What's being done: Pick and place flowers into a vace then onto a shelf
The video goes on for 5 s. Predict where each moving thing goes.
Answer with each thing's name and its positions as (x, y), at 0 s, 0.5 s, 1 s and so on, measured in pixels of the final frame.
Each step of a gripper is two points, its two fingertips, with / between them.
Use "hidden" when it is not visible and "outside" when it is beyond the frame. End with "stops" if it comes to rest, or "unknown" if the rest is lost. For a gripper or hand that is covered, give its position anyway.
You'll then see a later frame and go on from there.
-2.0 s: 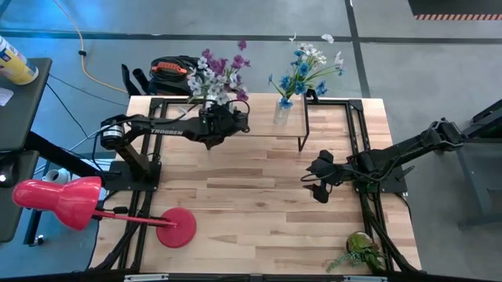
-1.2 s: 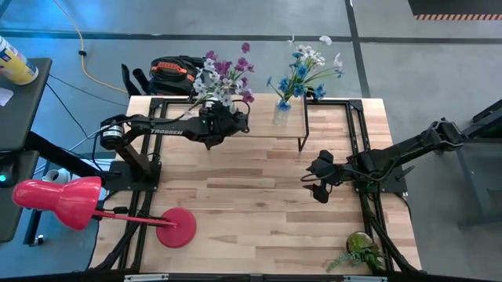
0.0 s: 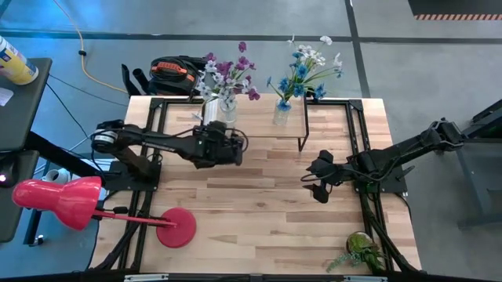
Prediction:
robot's left gripper: (216, 122)/(235, 127) (222, 149)/(237, 161) (221, 162)/(235, 172) (216, 155)/(228, 168) (214, 154)/(221, 166) (203, 144)/(209, 155) (197, 145)/(203, 154) (193, 143)/(201, 150) (193, 143)/(201, 150) (188, 134)/(194, 142) (198, 148)/(199, 164)
robot's right gripper: (303, 186)/(306, 171) (303, 186)/(306, 171) (303, 186)/(306, 171) (298, 187)/(301, 172) (327, 177)/(320, 161) (341, 156)/(339, 141) (323, 169)/(319, 155) (317, 170)/(316, 154) stops

